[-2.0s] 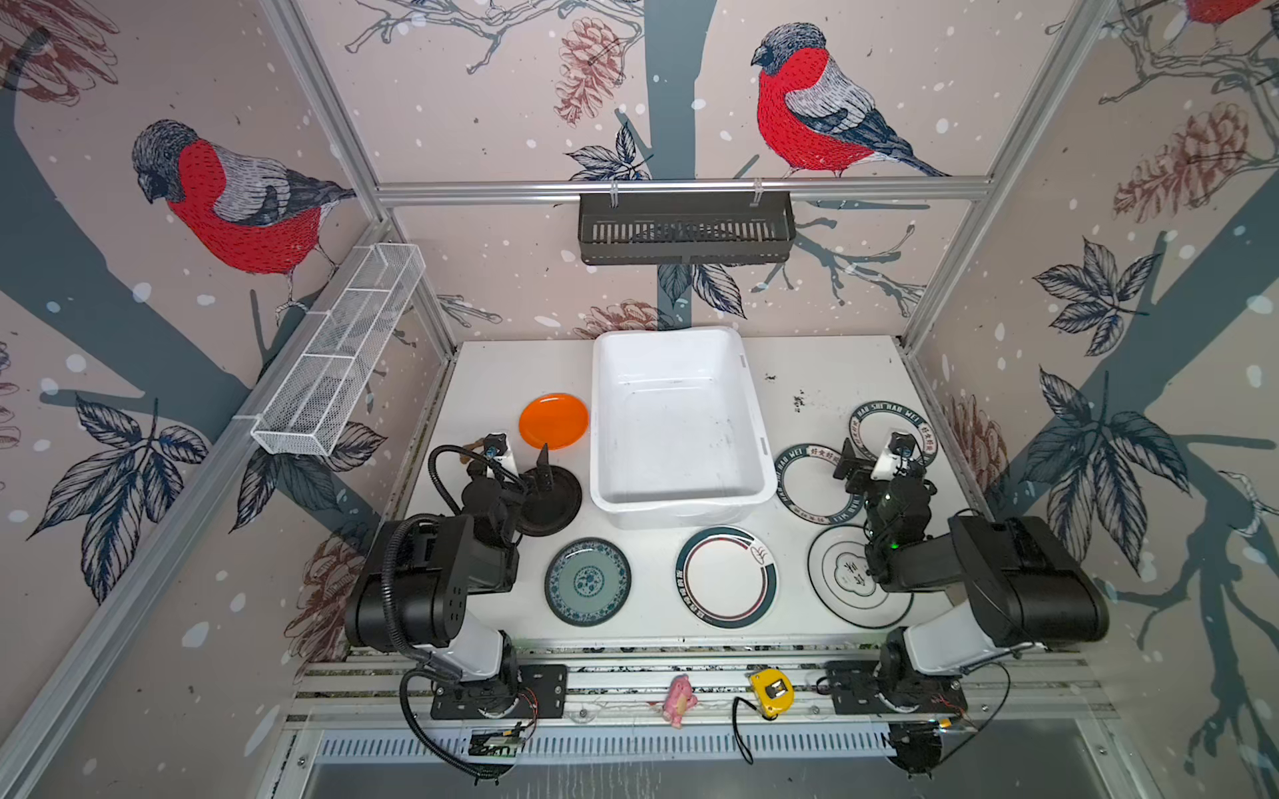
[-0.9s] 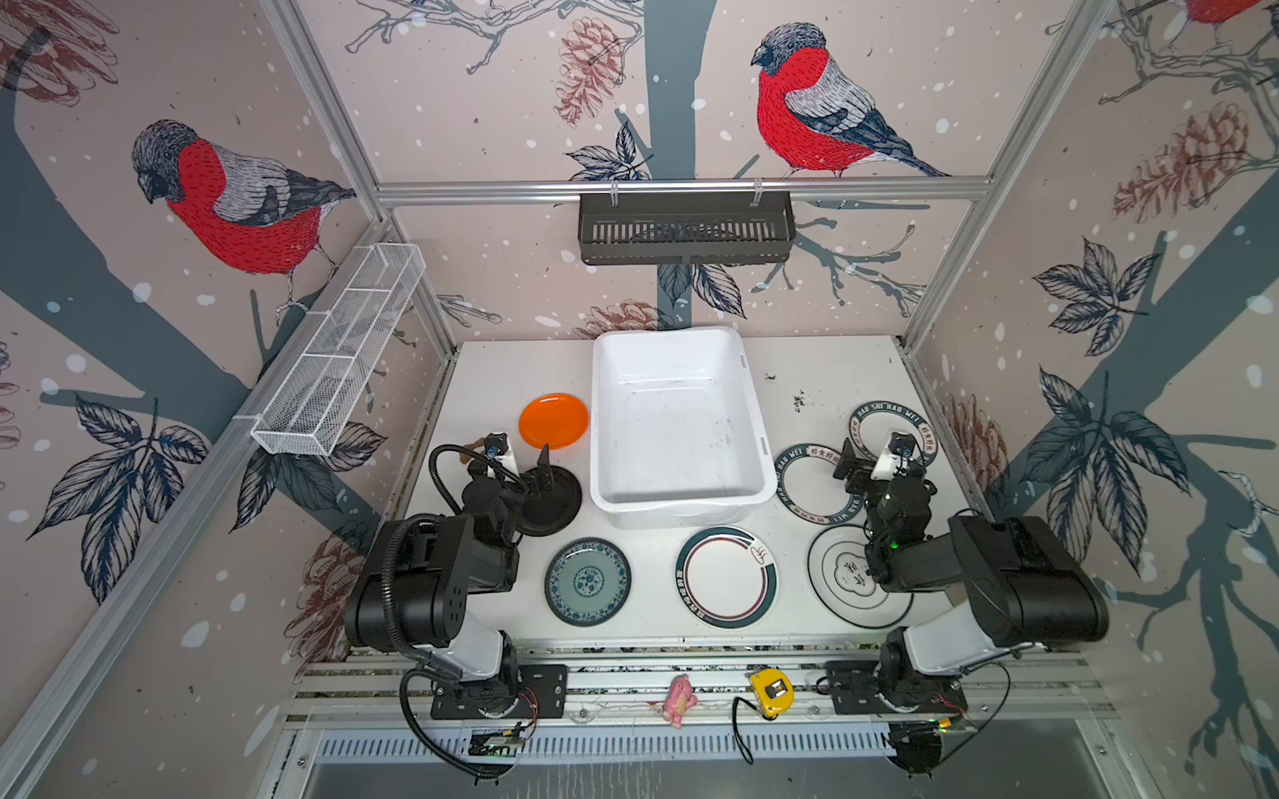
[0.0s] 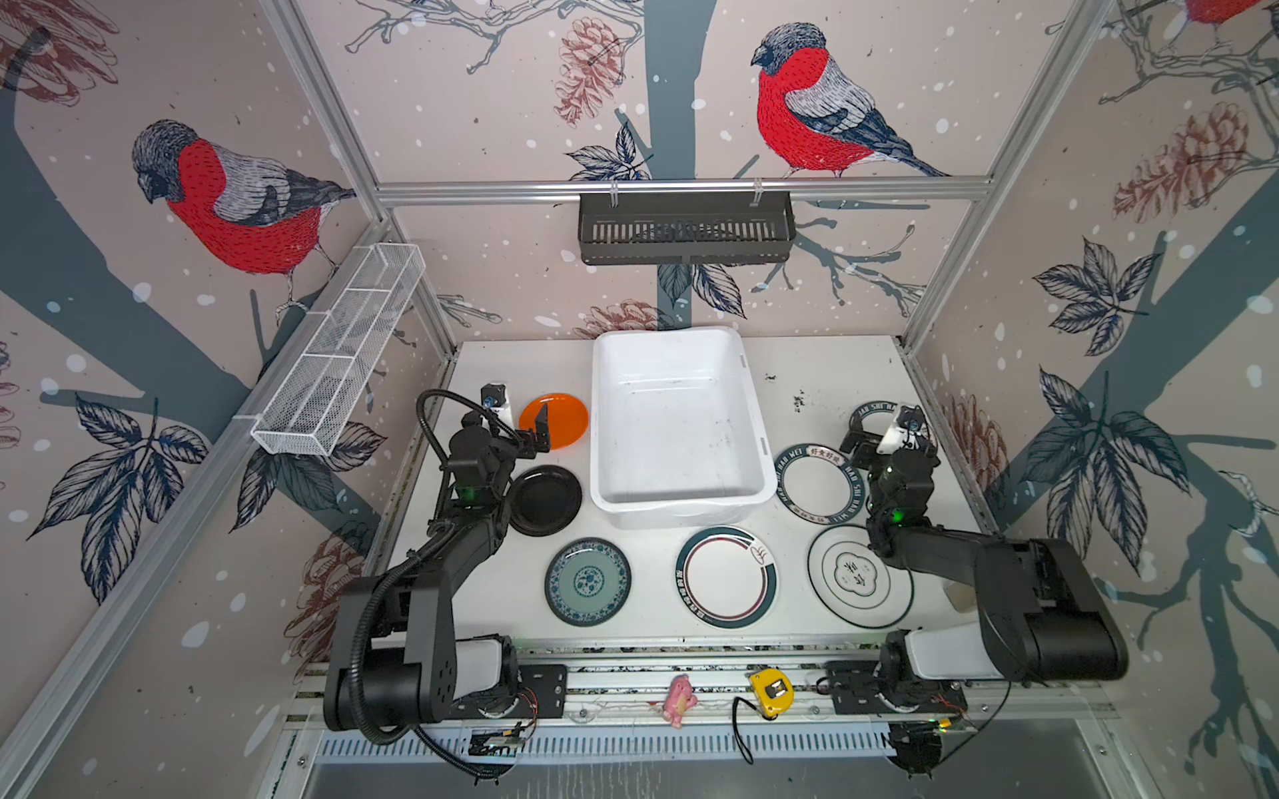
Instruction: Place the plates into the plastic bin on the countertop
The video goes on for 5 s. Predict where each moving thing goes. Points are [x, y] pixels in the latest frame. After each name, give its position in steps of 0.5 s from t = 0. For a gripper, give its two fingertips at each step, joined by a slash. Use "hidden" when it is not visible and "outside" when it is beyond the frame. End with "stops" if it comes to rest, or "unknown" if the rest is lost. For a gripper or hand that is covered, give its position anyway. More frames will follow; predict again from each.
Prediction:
robot's left gripper: [493, 402]/[544, 405] [503, 375]/[553, 387] [525, 368]/[571, 388] [531, 373]/[575, 395] [540, 384]/[581, 409] [552, 396]/[590, 424] [563, 395]/[598, 423] [558, 375]/[596, 401] stops
robot's right gripper: [859, 416]/[910, 429] [863, 391]/[907, 414] [894, 432]/[924, 460] [912, 452]/[937, 482] [924, 468]/[945, 499] [917, 473]/[930, 499] [906, 477]/[916, 500] [907, 475]/[914, 498] [910, 470]/[914, 492] [906, 461]/[911, 479] [904, 458]/[906, 468]

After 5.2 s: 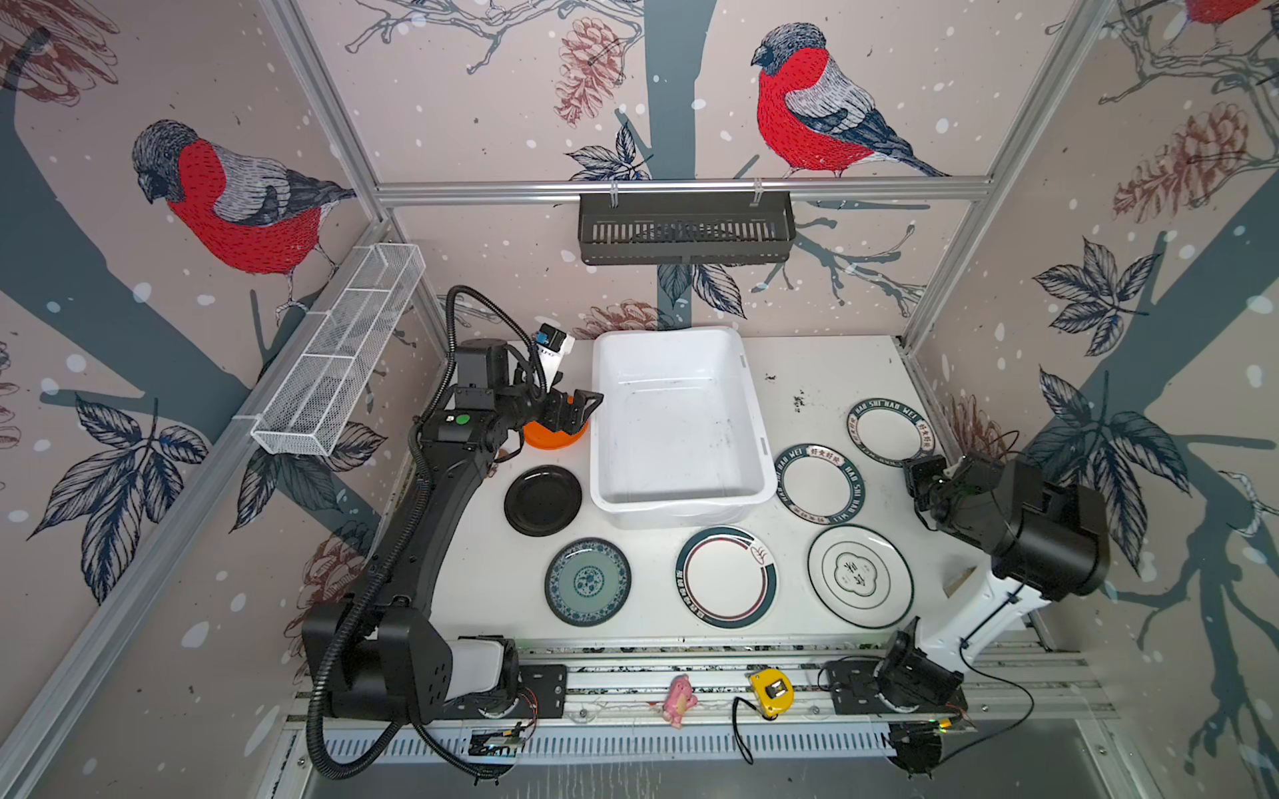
small white plate with green lettered rim: [889, 433] [887, 427] [887, 416] [894, 392] [875, 367] [775, 365] [676, 372] [654, 394] [649, 405] stops
robot's right gripper: [904, 462]/[905, 468] [901, 463]/[901, 465] [910, 447]/[910, 449] [918, 424]/[918, 426] [908, 400]/[908, 402] [814, 370]/[815, 372] [704, 381]/[706, 382] [684, 397]/[686, 398] [680, 407]/[682, 407] [680, 408]/[682, 409] [682, 416]/[686, 418]

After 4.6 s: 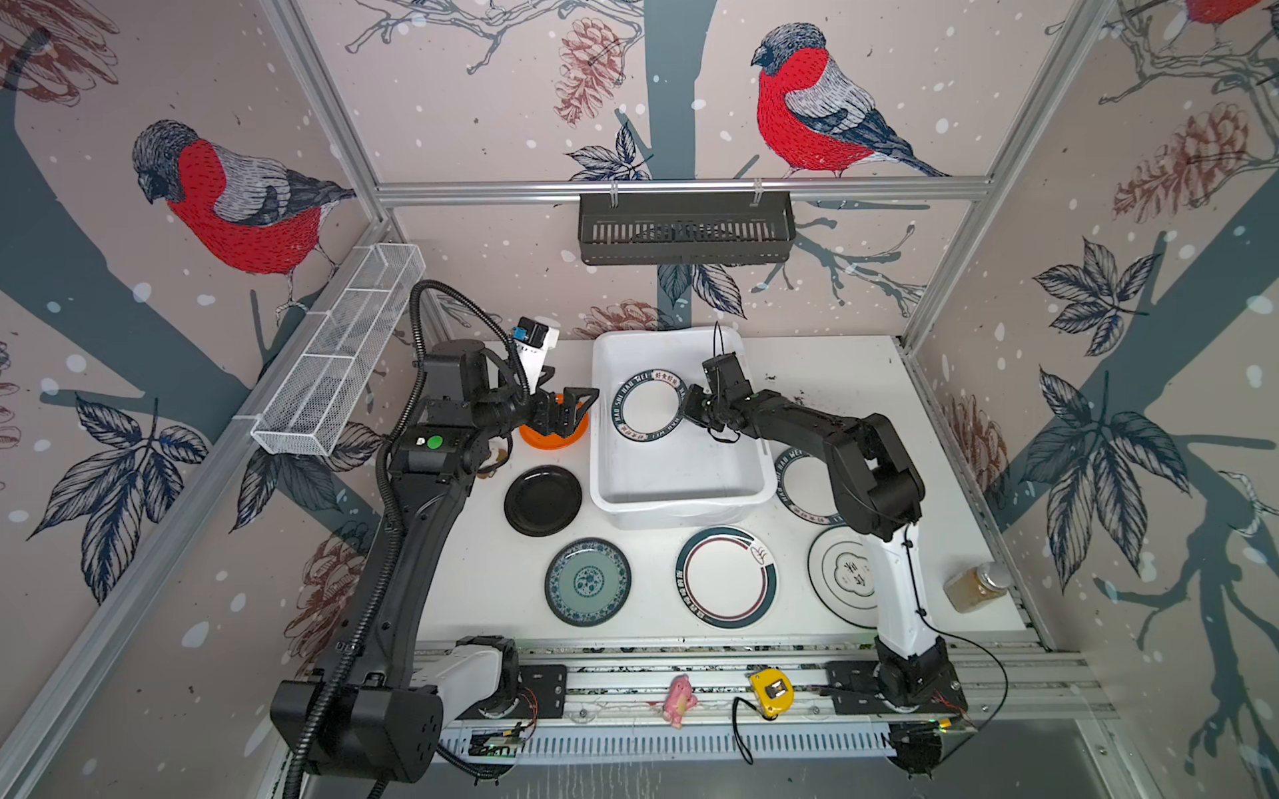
robot's left gripper: [554, 370]/[596, 391] [555, 370]/[596, 392] [555, 371]/[597, 392] [554, 369]/[596, 392] [547, 371]/[591, 395] [550, 383]/[592, 411] [553, 394]/[594, 423] [563, 397]/[601, 426] stops
robot's right gripper: [680, 408]/[682, 409] [682, 417]/[687, 419] [679, 416]/[692, 421] [669, 397]/[687, 403] [702, 382]/[722, 386] [842, 428]/[857, 442] [859, 470]/[873, 487] [854, 495]/[868, 511] [847, 499]/[858, 511] [847, 495]/[852, 502] [844, 491]/[845, 494]

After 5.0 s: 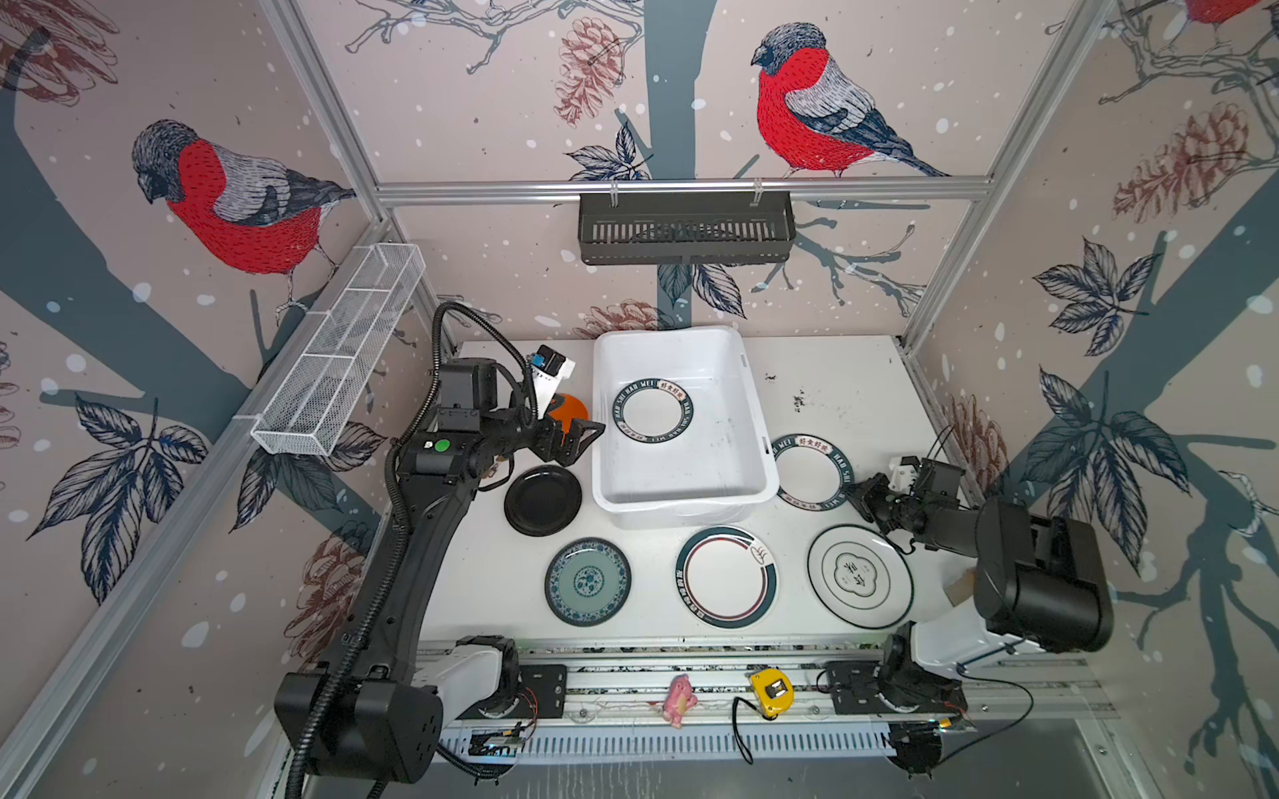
small white plate with green lettered rim: [809, 471] [817, 462] [824, 453] [835, 437] [852, 408] [824, 376] [742, 371] [675, 382] [657, 390] [656, 397] [655, 402]
robot's left gripper: [564, 399]/[602, 427] [563, 394]/[601, 422] [563, 393]/[601, 421] [562, 392]/[601, 419] [561, 391]/[600, 418] [559, 389]/[599, 417] [550, 404]/[591, 431] stops
robot's right gripper: [844, 490]/[845, 493] [849, 482]/[849, 484] [859, 469]/[860, 471] [873, 455]/[873, 456] [892, 427]/[893, 428] [875, 389]/[876, 391] [779, 371]/[780, 372] [706, 378]/[707, 379] [689, 385]/[690, 385] stops

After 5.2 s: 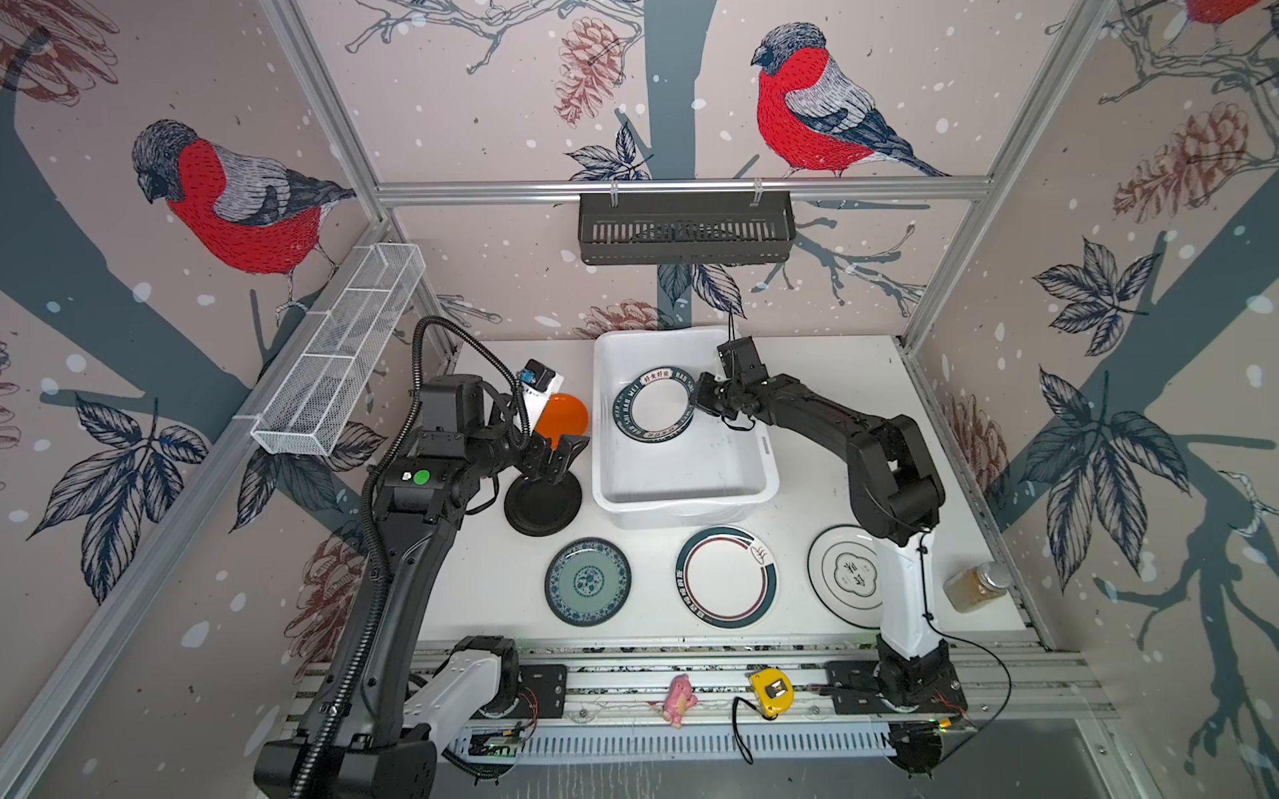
robot's right gripper: [690, 397]/[692, 398] [690, 400]/[692, 401] [689, 401]/[691, 402] [687, 405]/[693, 408] [686, 405]/[694, 410] [690, 384]/[703, 390] [731, 367]/[751, 374] [822, 458]/[859, 482] [848, 497]/[889, 538] [864, 531]/[904, 579] [863, 548]/[899, 599]

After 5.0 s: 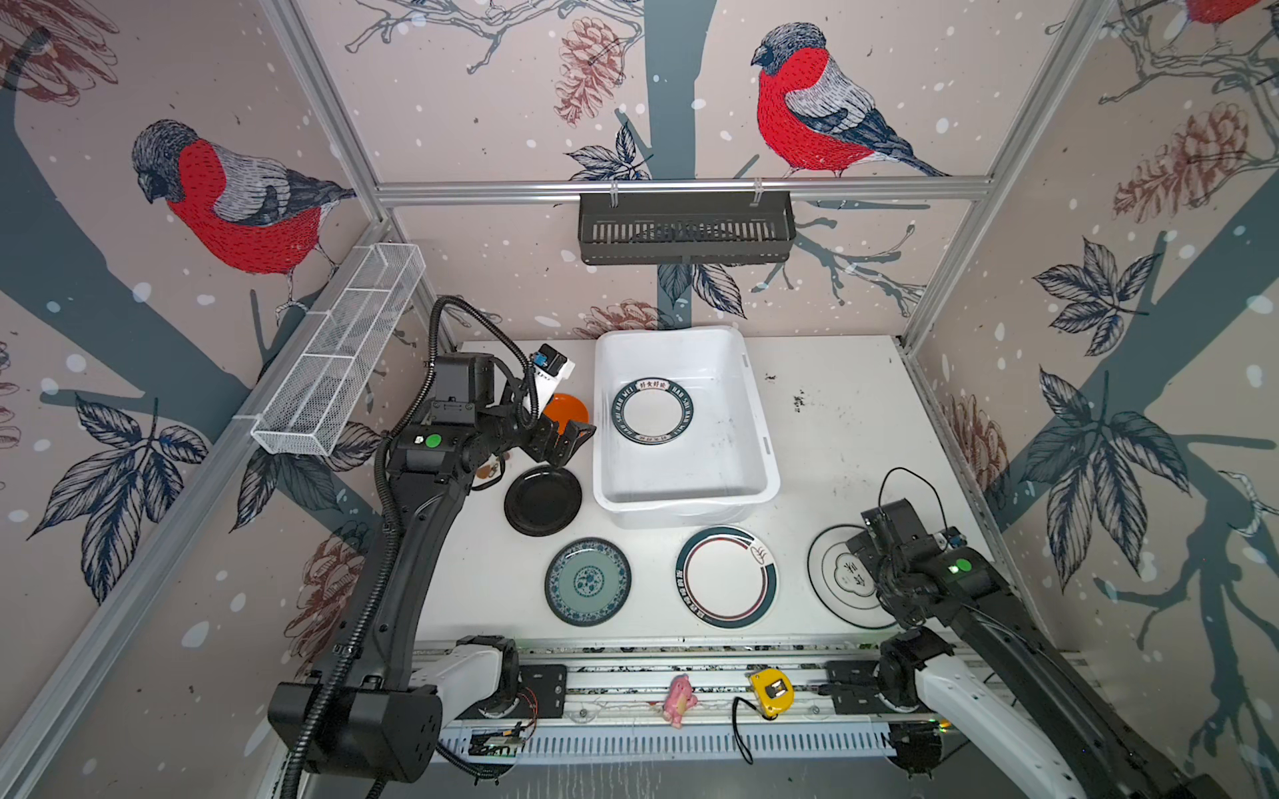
robot's right gripper: [862, 547]/[898, 598] [863, 552]/[900, 603] [854, 569]/[889, 620] [842, 559]/[875, 609] [828, 542]/[862, 589] [816, 521]/[850, 564] [805, 501]/[837, 541] [801, 492]/[833, 531] [799, 484]/[831, 523] [828, 480]/[863, 522] [864, 550]/[904, 598]

